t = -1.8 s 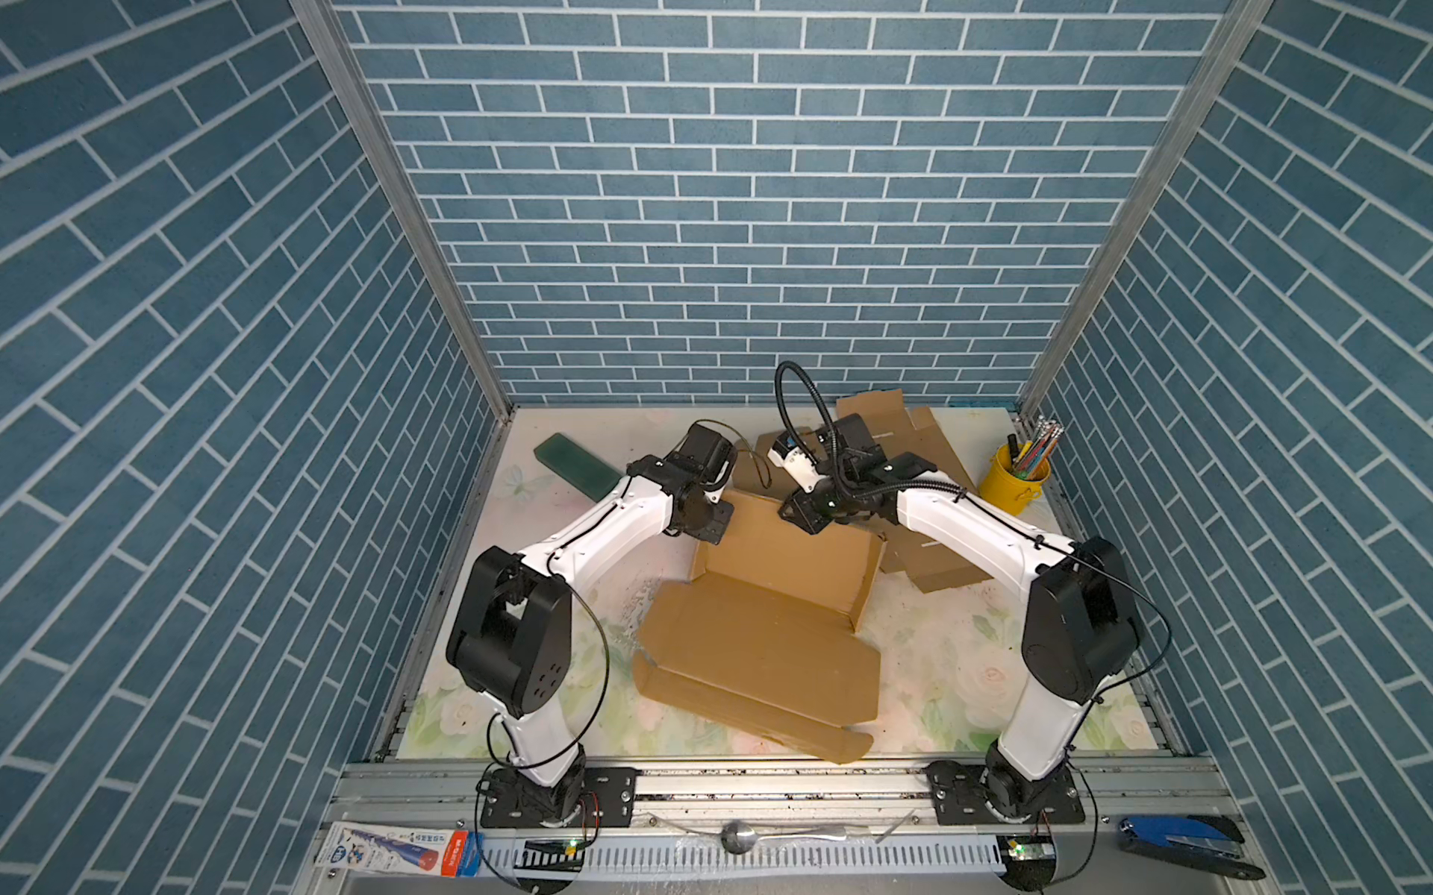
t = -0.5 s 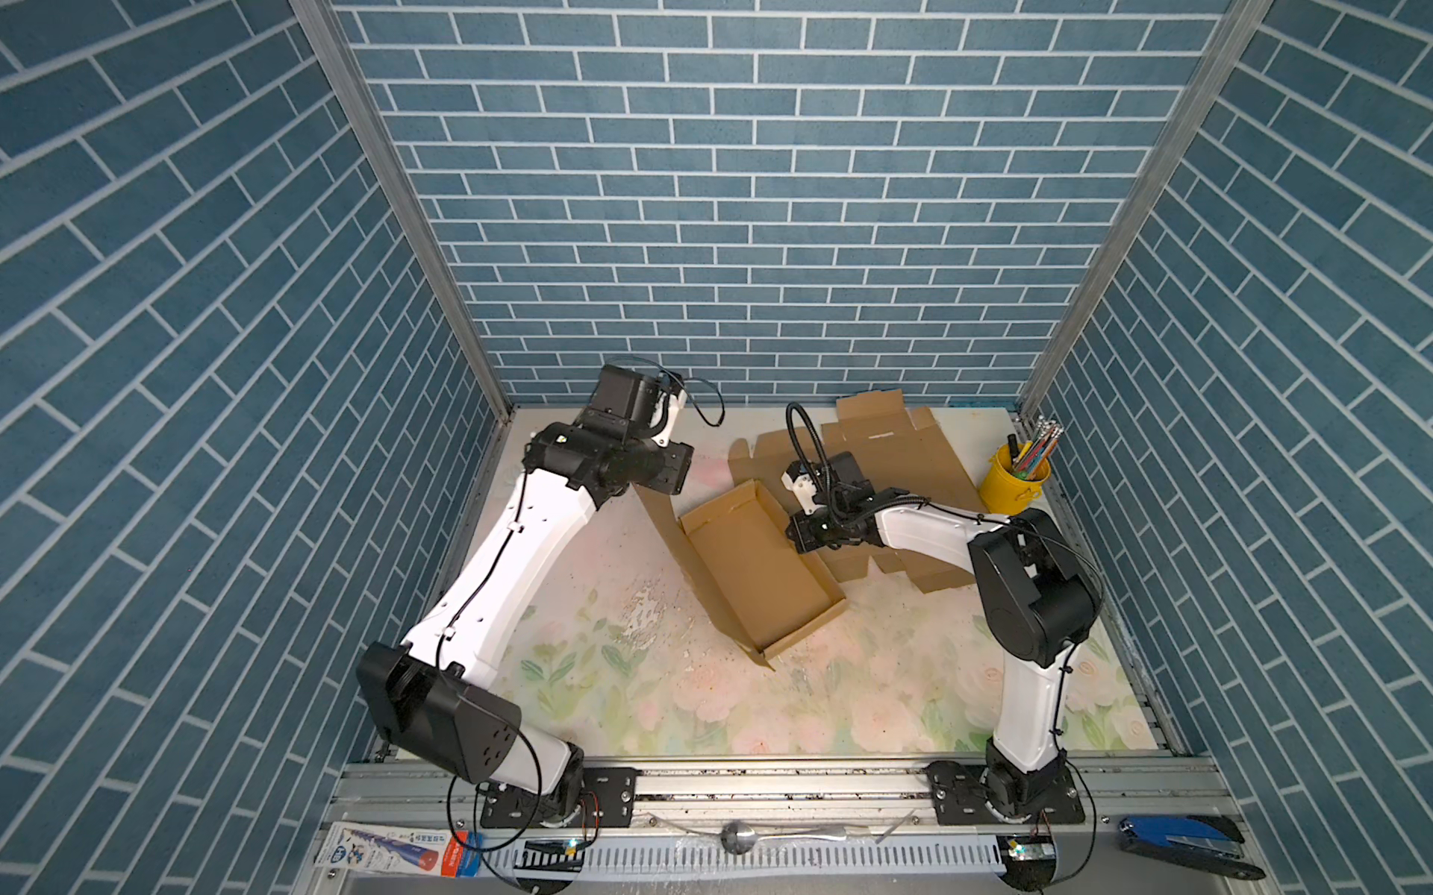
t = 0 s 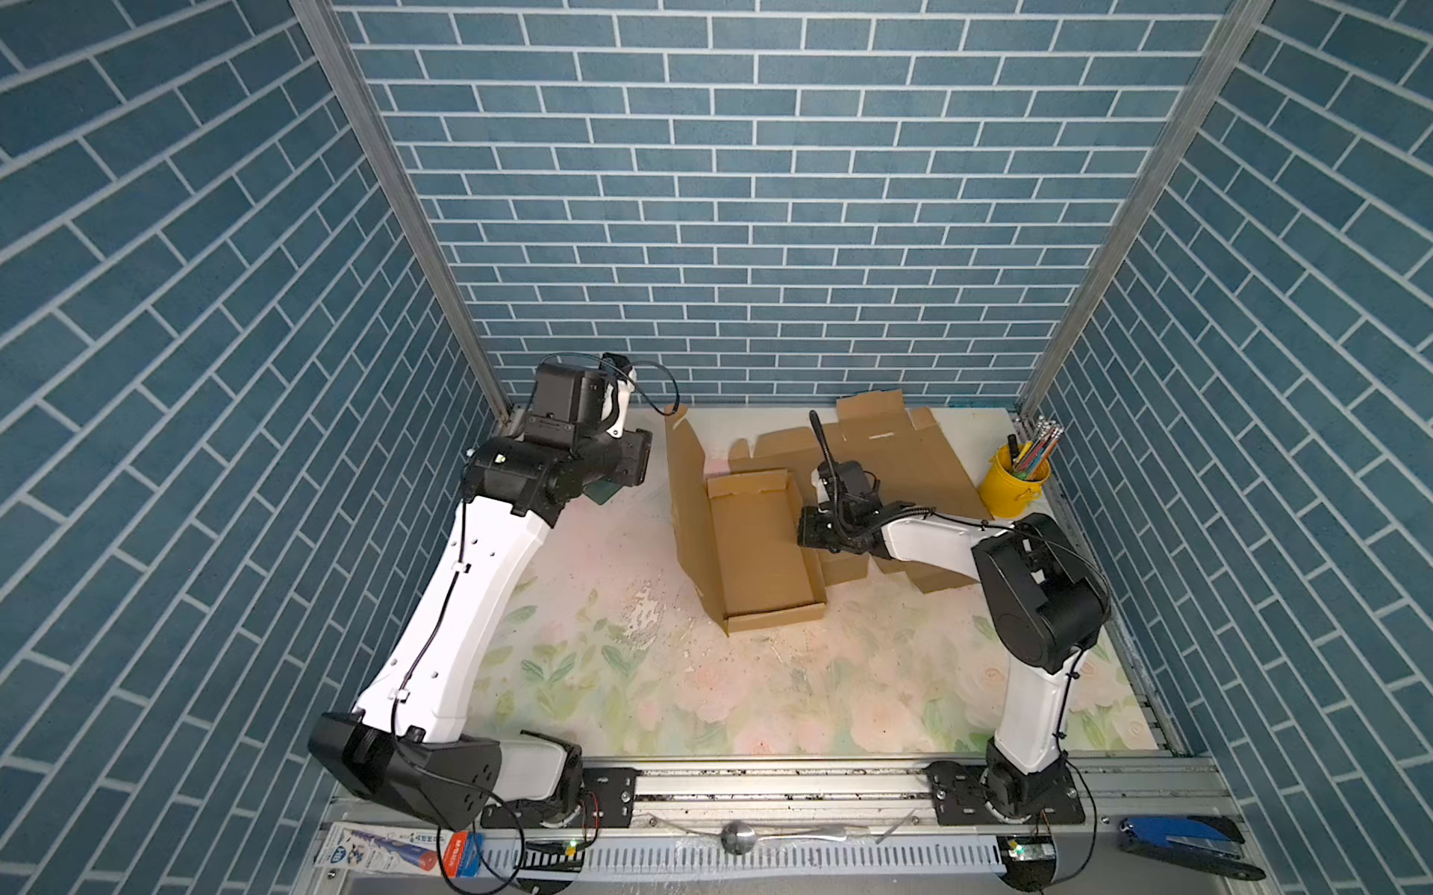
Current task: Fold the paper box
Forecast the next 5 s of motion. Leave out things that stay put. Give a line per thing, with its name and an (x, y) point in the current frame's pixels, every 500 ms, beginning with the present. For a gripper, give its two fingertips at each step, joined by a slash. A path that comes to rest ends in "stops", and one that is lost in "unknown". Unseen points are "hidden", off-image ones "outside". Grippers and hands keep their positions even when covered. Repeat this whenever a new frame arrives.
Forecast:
brown cardboard box: (748, 539) (759, 522) (754, 517) (749, 515) (748, 515) (748, 515) (749, 508) (770, 501) (780, 499) stops
robot's left gripper: (607, 437)/(647, 446) (602, 447)/(643, 454) (593, 466)/(634, 468) (582, 512)/(621, 509) (586, 532)/(623, 527) (588, 537)/(625, 532) (588, 536)/(625, 531) (590, 536)/(627, 531) (605, 518)/(641, 517) (631, 473)/(661, 478) (650, 469)/(675, 474)
robot's right gripper: (801, 528)/(802, 529) (829, 551)/(831, 553) (813, 547)/(832, 565) (840, 527)/(865, 533) (815, 499)/(840, 490) (814, 496)/(832, 489) (823, 500)/(832, 496) (856, 540)/(861, 539) (855, 558)/(880, 562) (890, 478)/(924, 475) (875, 460)/(901, 454)

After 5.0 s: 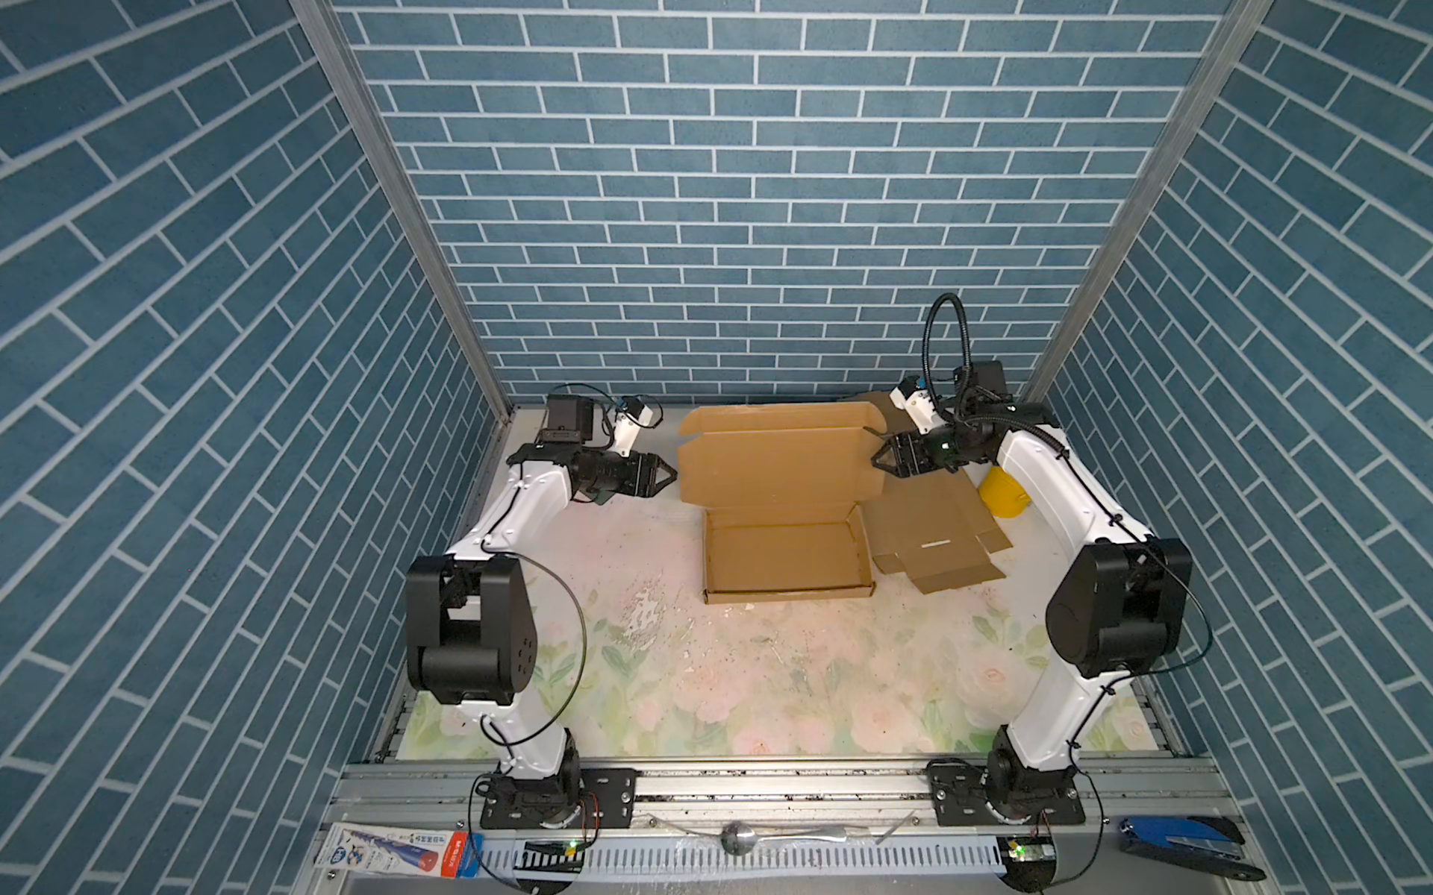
brown cardboard box: (784, 499) (784, 499) (784, 498) (782, 496) (777, 498) (776, 508) (779, 520) (779, 532) (777, 541) stops
robot's left gripper: (650, 469)/(675, 474) (671, 462)/(691, 468) (682, 462)/(695, 465) (691, 462)/(695, 463) (691, 470)/(692, 471) (708, 488)/(708, 488) (704, 505)/(704, 505) (706, 521)/(706, 521) (701, 536)/(701, 536) (700, 543)/(700, 544) (700, 549)/(700, 549)
robot's right gripper: (875, 460)/(901, 454) (868, 454)/(888, 447) (868, 448)/(878, 445) (872, 451)/(873, 451) (859, 461)/(860, 461) (858, 471)/(859, 471) (856, 486)/(857, 486) (859, 505)/(860, 505) (857, 518)/(858, 518) (859, 535)/(859, 535) (854, 567)/(878, 556)

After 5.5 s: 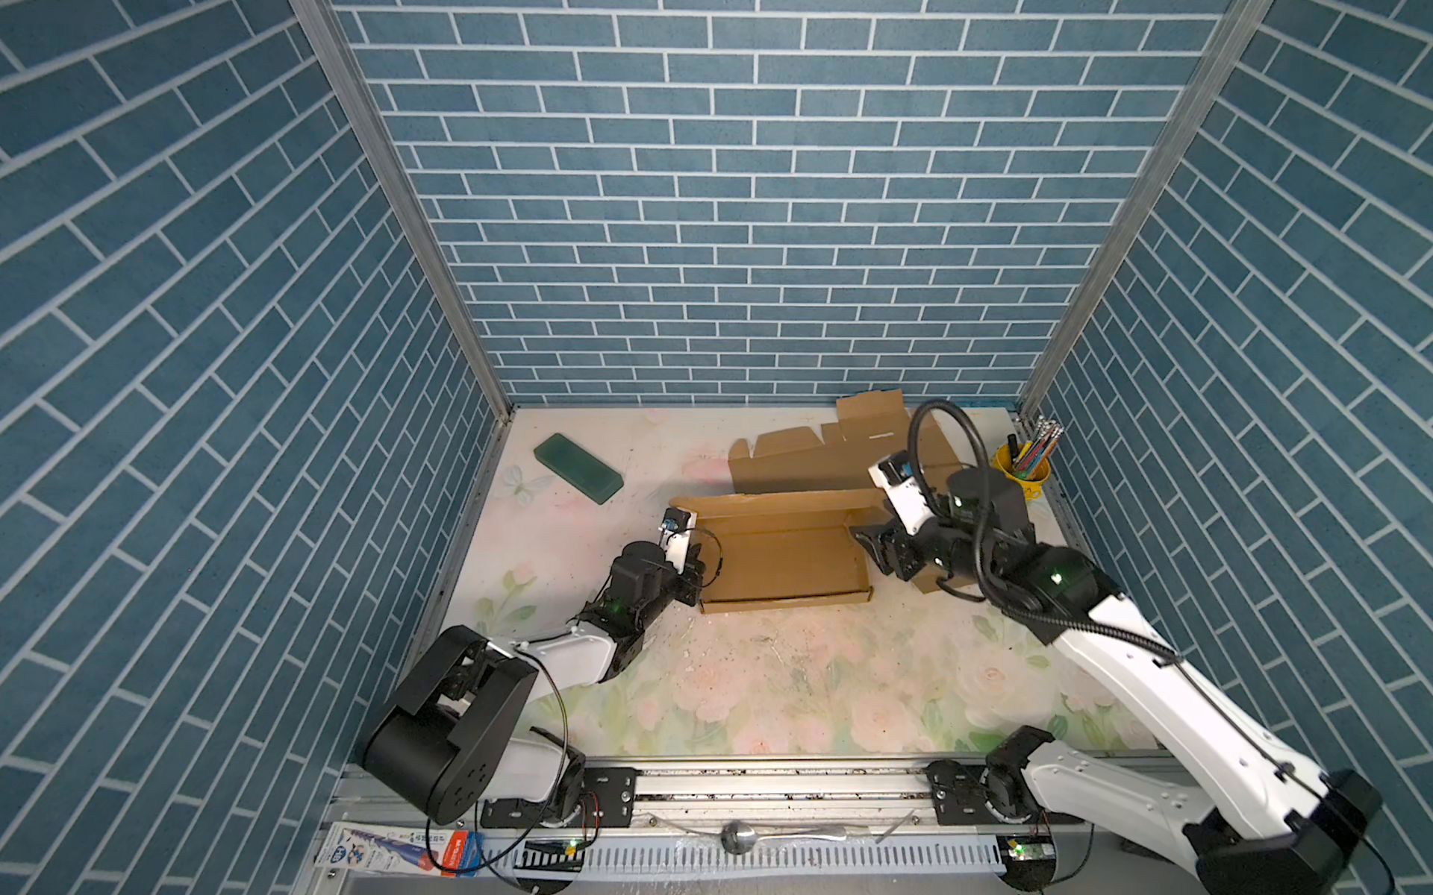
robot's left gripper: (700, 549)/(700, 550) (700, 549)/(700, 549) (699, 549)/(700, 549) (677, 556)/(688, 559) (623, 530)/(653, 530) (679, 537)/(711, 541) (691, 545)/(723, 549) (691, 549)/(722, 553) (688, 549)/(719, 553) (678, 514)/(713, 513) (691, 538)/(719, 534)
robot's right gripper: (852, 529)/(882, 505) (800, 510)/(816, 480) (792, 521)/(794, 514) (793, 551)/(794, 550) (786, 587)/(786, 586) (782, 610)/(786, 591) (797, 566)/(814, 545) (849, 558)/(864, 558) (853, 573)/(871, 574) (857, 565)/(893, 576) (843, 571)/(874, 593)

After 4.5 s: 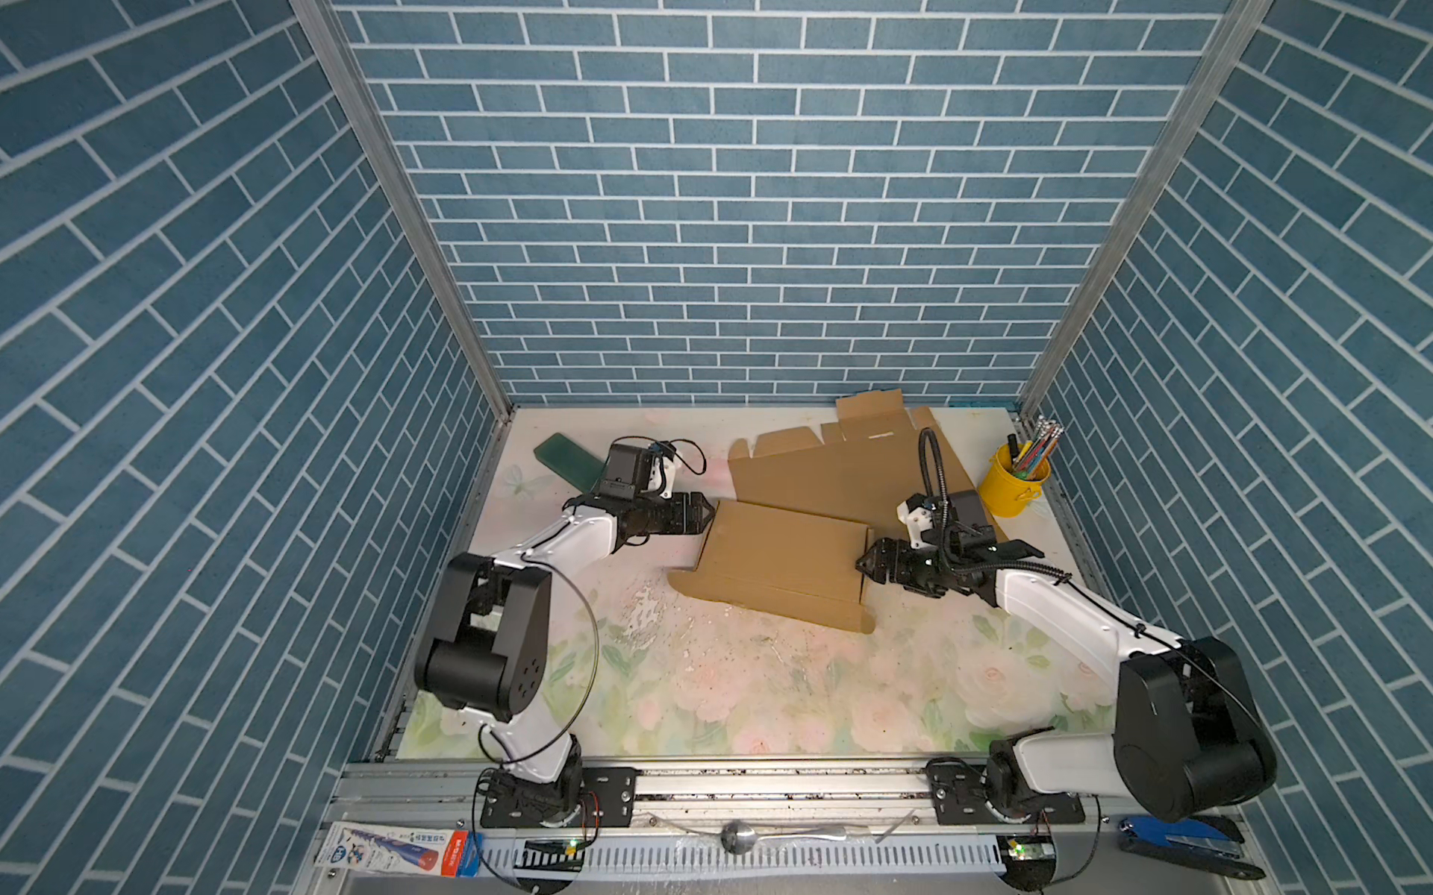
brown cardboard box: (779, 566) (779, 567) (777, 568) (776, 564) (775, 559) (773, 556) (766, 559) (762, 561) (756, 564) stops
robot's left gripper: (678, 514)/(713, 513) (691, 538)/(719, 534) (699, 542)/(719, 536) (690, 545)/(714, 536) (676, 502)/(712, 513) (741, 542)/(757, 592) (743, 557)/(747, 608) (739, 555)/(739, 596) (735, 554)/(735, 589) stops
robot's right gripper: (857, 565)/(893, 576) (843, 571)/(874, 593) (836, 562)/(857, 585) (837, 558)/(847, 580) (839, 550)/(845, 571) (834, 549)/(837, 575) (830, 545)/(833, 573) (829, 549)/(832, 578) (828, 546)/(830, 580) (829, 541)/(832, 583) (868, 518)/(868, 559)

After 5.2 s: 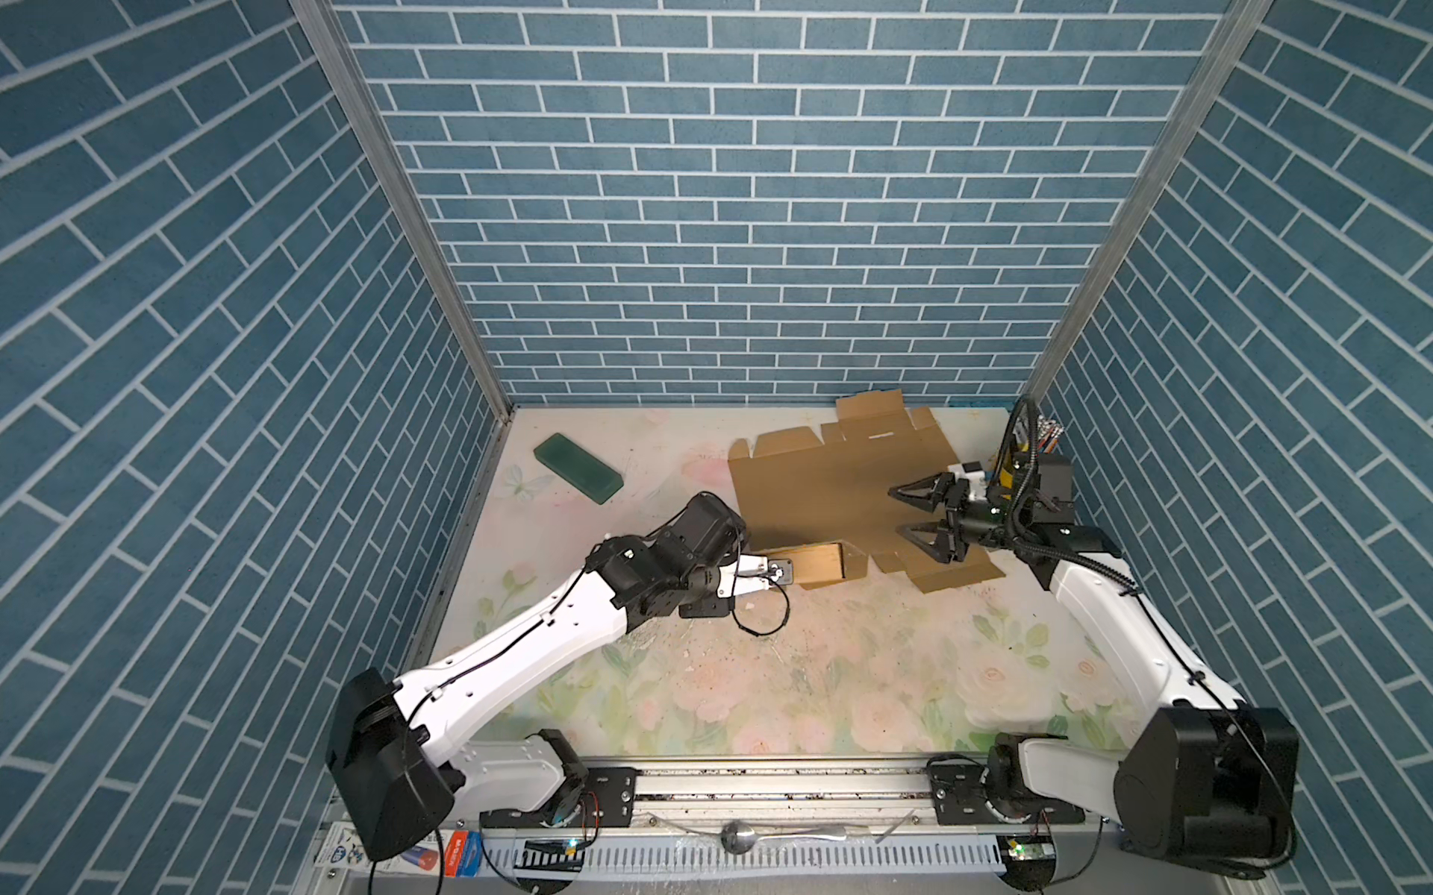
robot's right gripper: (890, 492)/(897, 527) (868, 545)/(892, 555) (843, 564)/(863, 567) (849, 571)/(869, 569) (857, 558)/(877, 548) (858, 562)/(866, 557) (859, 561)/(860, 561) stops

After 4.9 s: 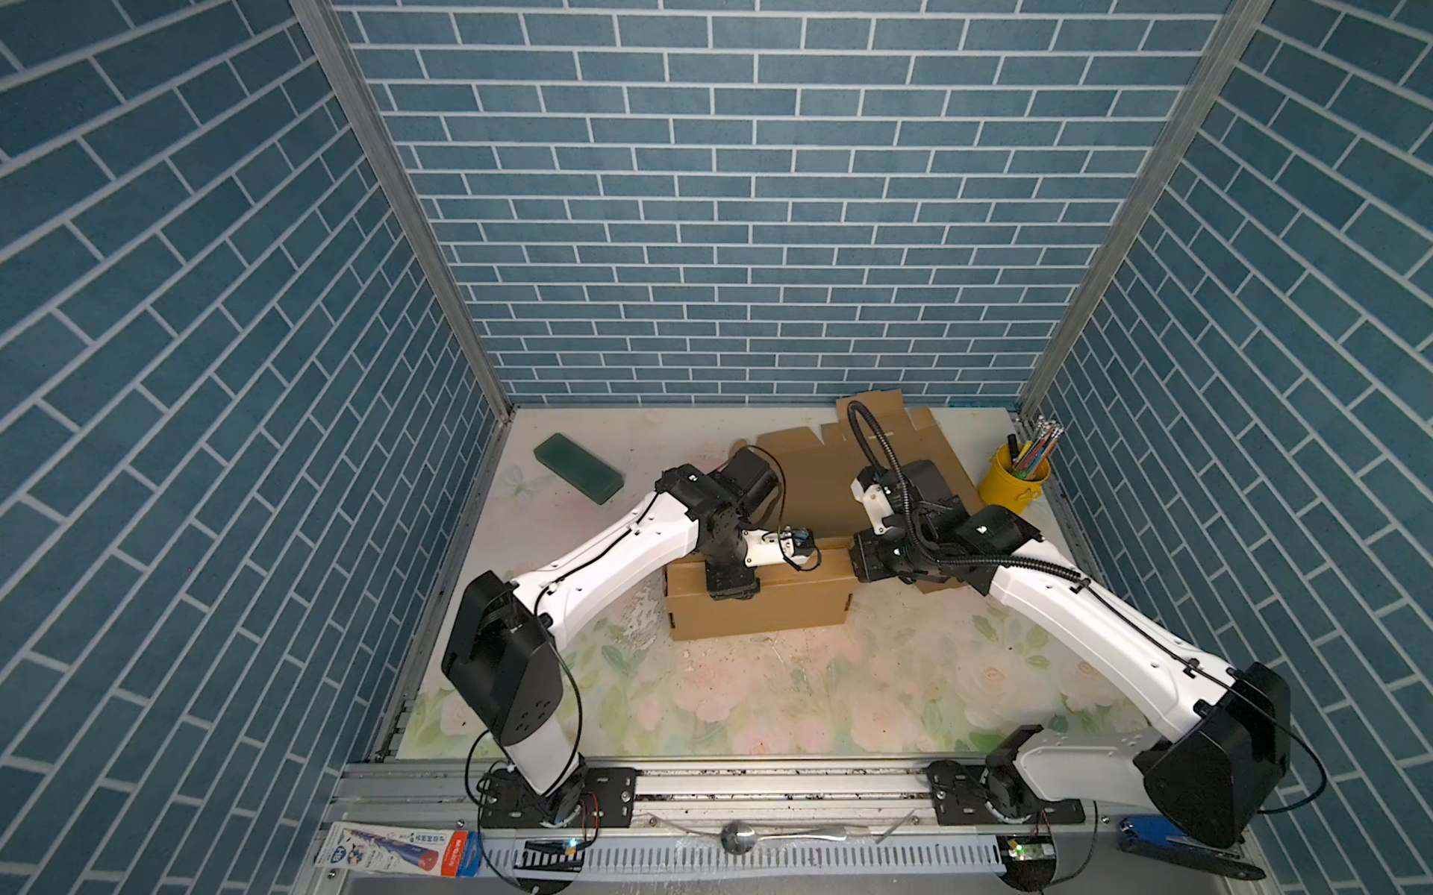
robot's left gripper: (744, 564)/(748, 598) (749, 538)/(757, 583) (664, 543)/(687, 568) (643, 558)/(665, 575) (642, 534)/(667, 555) (653, 540)/(664, 549) (659, 553)/(665, 557) (663, 557)/(664, 557) stops

